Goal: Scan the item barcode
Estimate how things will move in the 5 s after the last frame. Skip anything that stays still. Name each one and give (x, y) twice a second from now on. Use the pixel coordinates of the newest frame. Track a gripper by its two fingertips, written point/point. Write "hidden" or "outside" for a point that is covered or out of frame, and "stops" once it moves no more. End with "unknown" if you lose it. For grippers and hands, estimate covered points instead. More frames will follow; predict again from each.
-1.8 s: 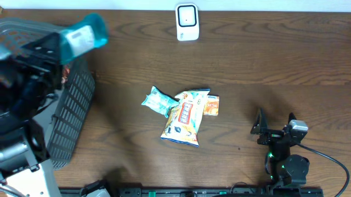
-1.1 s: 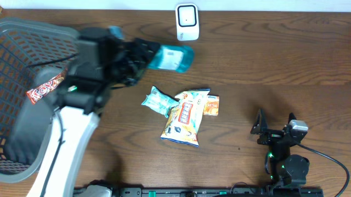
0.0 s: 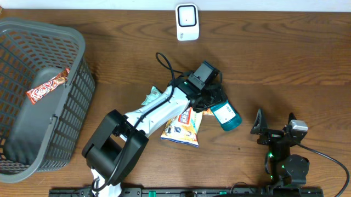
robot's left gripper: (210, 104)/(225, 98) (208, 106)/(230, 99) (199, 92)/(223, 85) (158, 88)/(188, 84) (82, 96)/(117, 83) outside/(22, 90) outside outside (24, 97)/(25, 67) (48, 100)/(38, 76) (55, 102)/(45, 79)

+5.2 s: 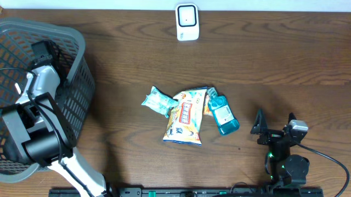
red candy bar: hidden hidden hidden (38, 81) (66, 78) (151, 85) (199, 105) (205, 115) stops
robot's left gripper: (54, 99)/(43, 77) (47, 86)/(47, 85) (53, 95)/(53, 94) (13, 79)/(13, 78) (49, 67)/(49, 66) (154, 73)/(155, 72) (199, 99)/(200, 99) (193, 108)/(219, 105) (185, 99)/(211, 98) (174, 77)/(203, 84) (93, 28)/(141, 22)

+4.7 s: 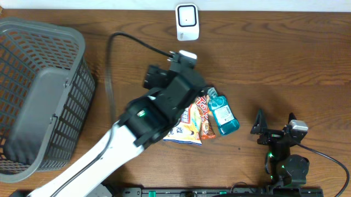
robot's left gripper: (158, 65)/(190, 75) (26, 23)/(82, 1) (46, 24)/(96, 35) (50, 73)/(104, 89) (60, 127)/(115, 156) (80, 165)/outside (61, 189)/outside (19, 187)/(84, 195) (6, 184)/(71, 184) stops
robot's right gripper: (261, 110)/(289, 114) (261, 110)/(288, 114) (261, 109)/(289, 114) (249, 111)/(268, 113) (231, 124)/(243, 118) (226, 131)/(235, 124) (225, 136)/(236, 132) (250, 117)/(275, 122) (221, 96)/(249, 94) (207, 92)/(230, 86) (211, 103)/(225, 100)

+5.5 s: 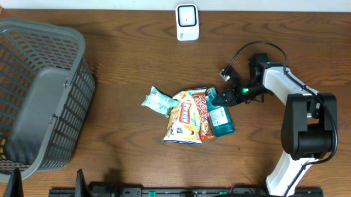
teal mouthwash bottle: (218, 113) (218, 115) (219, 115) (218, 117) (209, 122) (203, 130) (200, 140) (200, 144) stops
red candy bar: (203, 116) (202, 117) (202, 117) (200, 118) (193, 124) (187, 129) (182, 134) stops
yellow and white snack bag: (185, 116) (184, 117) (184, 117) (182, 117) (176, 120) (171, 122) (168, 124) stops
small light teal packet: (160, 102) (160, 102) (160, 102) (159, 102) (153, 103) (149, 103) stops
small orange pack: hidden hidden hidden hidden hidden (201, 112) hidden (214, 111) stops
robot's right gripper: (214, 103)/(216, 102) (221, 103)/(221, 103) (214, 104)/(221, 102) (210, 109)/(217, 105) (205, 114)/(208, 112) (198, 123)/(201, 121) (190, 128)/(197, 124) (186, 133)/(200, 126) (180, 134)/(194, 121) (180, 131)/(196, 118) (183, 118)/(202, 107)

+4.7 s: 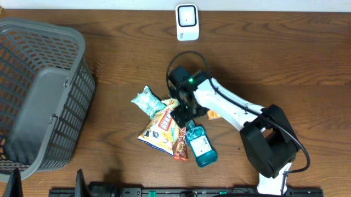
teal mouthwash bottle: (200, 144) (200, 144) (200, 144) (201, 146) (201, 146) (202, 143) (201, 122) hidden hidden hidden hidden
red candy bar: (180, 136) (180, 136) (181, 137) (181, 139) (180, 139) (180, 139) (182, 139) (184, 139) (186, 138) stops
small orange pack: (214, 111) (214, 111) (214, 111) hidden hidden hidden (214, 111) (215, 108) (216, 104) (217, 100) (217, 98)
robot's right gripper: (179, 124)/(197, 112) (187, 119)/(205, 108) (187, 124)/(202, 116) (187, 130)/(200, 125) (187, 126)/(196, 123) (190, 122)/(195, 121) (193, 102)/(199, 100) (191, 76)/(197, 75) (191, 63)/(196, 62) (187, 52)/(193, 52) (186, 52)/(195, 52)

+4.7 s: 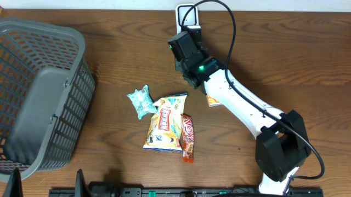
teal mouthwash bottle: hidden hidden (190, 75) (190, 75) (190, 75) (191, 74) (191, 73) (193, 81) (194, 102) (195, 114) (197, 115)
yellow and white snack bag: (165, 122) (165, 122) (165, 122) (165, 122) (165, 122) (165, 122) (165, 122) (164, 123) (162, 127) stops
robot's left gripper: (18, 167)/(78, 168) (18, 167)/(78, 168) (18, 167)/(78, 168) (19, 167)/(78, 168) (21, 164)/(80, 165) (23, 162)/(81, 163) (33, 150)/(87, 152) (28, 152)/(84, 154) (30, 151)/(86, 153) (39, 138)/(90, 141) (68, 116)/(108, 122)
robot's right gripper: (187, 52)/(193, 51) (185, 52)/(196, 53) (177, 53)/(203, 51) (184, 73)/(203, 51) (183, 75)/(198, 53) (183, 77)/(196, 57) (184, 71)/(189, 63) (186, 72)/(191, 68) (197, 82)/(200, 79) (197, 103)/(196, 99) (197, 104)/(197, 100)

